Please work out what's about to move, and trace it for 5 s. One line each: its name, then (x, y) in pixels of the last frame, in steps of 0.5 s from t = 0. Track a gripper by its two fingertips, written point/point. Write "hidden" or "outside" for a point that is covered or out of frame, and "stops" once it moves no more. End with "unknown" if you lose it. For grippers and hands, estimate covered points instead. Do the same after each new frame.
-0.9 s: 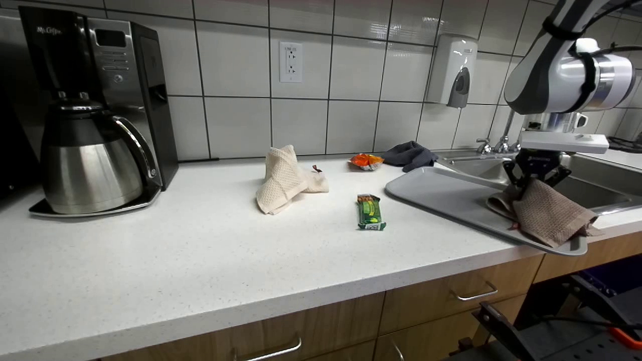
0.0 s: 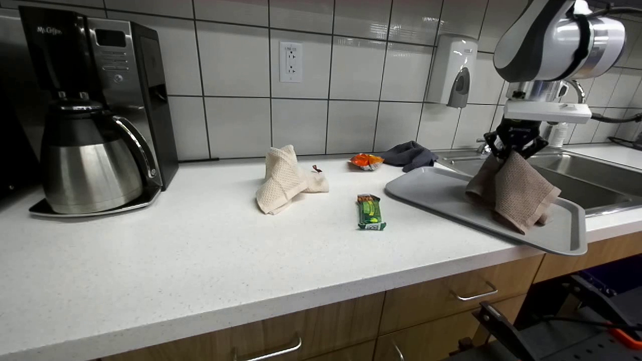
brown waffle-weave towel: (515, 192) (495, 176) (472, 160) (449, 153) (418, 151) (385, 152) (344, 156) (305, 162) (290, 182) (277, 204) (273, 223)
gripper: (506, 173)/(503, 172) (491, 155)/(488, 155) (469, 140)/(466, 140) (445, 130)/(442, 130) (414, 126)/(410, 126) (375, 127)/(371, 127) (336, 127)/(333, 127) (296, 131)/(293, 132) (274, 149)/(270, 150) (261, 172)/(258, 173) (257, 192)/(253, 194)

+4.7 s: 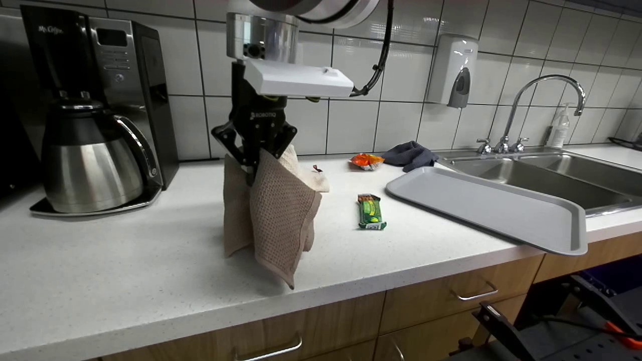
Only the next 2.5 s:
brown waffle-weave towel: (271, 214) (274, 231) (277, 248) stops
gripper: (257, 183)/(253, 184) (259, 200)/(256, 201) (265, 204)/(252, 210) (272, 187)/(233, 201) (280, 160)/(236, 172) (309, 141)/(268, 151)

